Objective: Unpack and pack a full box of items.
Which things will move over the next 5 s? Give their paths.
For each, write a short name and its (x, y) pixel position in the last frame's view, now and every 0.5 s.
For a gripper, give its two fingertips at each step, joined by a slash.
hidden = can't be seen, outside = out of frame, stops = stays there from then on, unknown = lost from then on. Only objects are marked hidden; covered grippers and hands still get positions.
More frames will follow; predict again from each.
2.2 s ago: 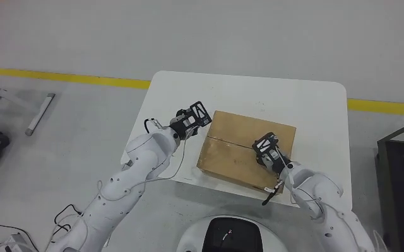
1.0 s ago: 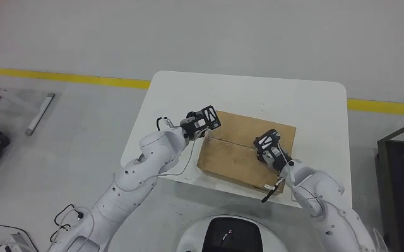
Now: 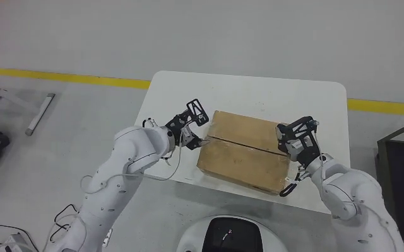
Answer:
left gripper: (210, 141)/(196, 121) (191, 132)/(173, 114) (184, 130)/(165, 113) stops
right gripper: (276, 129)/(281, 125) (242, 136)/(266, 120) (246, 137)/(271, 121) (234, 134)/(255, 118) (222, 130)/(240, 116) (210, 127)/(224, 113) (215, 116)/(218, 113) (216, 113)/(219, 110) (217, 115)/(221, 112) (224, 118)/(243, 112) (254, 127)/(268, 121)

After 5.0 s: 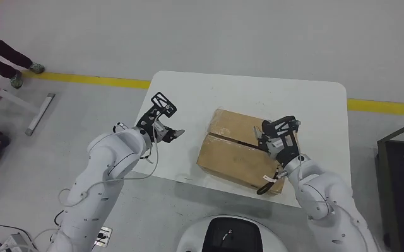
left gripper: (184, 130)/(165, 113) (201, 128)/(181, 105) (207, 117)/(189, 93) (210, 121)/(191, 98) (211, 119)/(198, 102) (217, 125)/(203, 100) (219, 126)/(205, 98) (222, 122)/(208, 96) (221, 118)/(213, 103) (218, 117)/(213, 111) (222, 116)/(218, 112)
right gripper: (254, 127)/(268, 121) (270, 133)/(275, 130) (270, 134)/(274, 131) (269, 134)/(273, 131) (269, 135)/(273, 133) (272, 135)/(276, 133) stops

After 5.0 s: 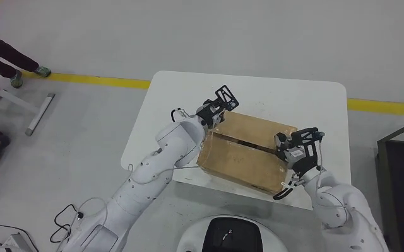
left gripper: (222, 116)/(218, 112) (213, 116)/(209, 112) (215, 116)/(210, 110) (215, 117)/(204, 105) (212, 122)/(189, 96) (201, 122)/(175, 98) (197, 121)/(172, 99) (196, 125)/(173, 103) (195, 130)/(174, 108) stops
right gripper: (275, 136)/(279, 134) (266, 137)/(270, 134) (261, 137)/(265, 135) (262, 137)/(269, 133) (270, 134)/(285, 129) (262, 134)/(282, 125) (249, 128)/(265, 119) (248, 122)/(251, 118) (253, 121)/(257, 117) (241, 134)/(261, 122) (245, 128)/(250, 123)

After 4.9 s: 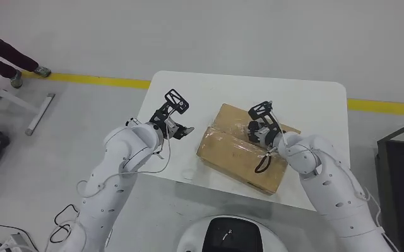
right gripper: (245, 129)/(250, 125) (247, 122)/(250, 118) (256, 125)/(270, 118) (253, 127)/(268, 118) (246, 128)/(258, 118) (242, 132)/(256, 119) (244, 134)/(259, 120) (247, 130)/(257, 121) (249, 124)/(252, 119) (241, 116)/(246, 112) (237, 110)/(243, 106)

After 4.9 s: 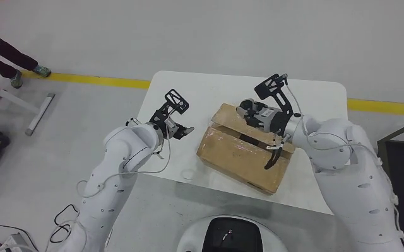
brown cardboard box: (248, 148) (248, 148) (248, 148) (249, 149) (249, 149) (251, 150) (253, 150) (255, 150) stops
left gripper: (194, 129)/(172, 107) (194, 129)/(172, 107) (194, 129)/(172, 107) (194, 129)/(172, 107) (194, 129)/(172, 107) (194, 129)/(172, 107) (194, 129)/(172, 107) (194, 129)/(172, 107) (194, 129)/(172, 107) (193, 127)/(170, 107) (188, 122)/(164, 104)
right gripper: (236, 109)/(242, 105) (239, 116)/(245, 112) (255, 130)/(259, 126) (263, 148)/(266, 144) (264, 142)/(269, 138) (266, 145)/(270, 141) (268, 148)/(272, 144) (267, 150)/(278, 142) (267, 148)/(292, 134) (279, 143)/(304, 130) (265, 134)/(279, 127)

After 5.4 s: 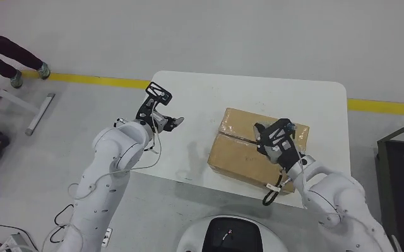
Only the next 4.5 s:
right gripper: (254, 127)/(258, 124) (224, 128)/(228, 125) (236, 141)/(239, 138) (262, 149)/(266, 145) (283, 147)/(287, 143) (235, 129)/(240, 125) (227, 132)/(231, 129) (248, 140)/(252, 137) (273, 148)/(278, 145) (299, 146)/(305, 144)

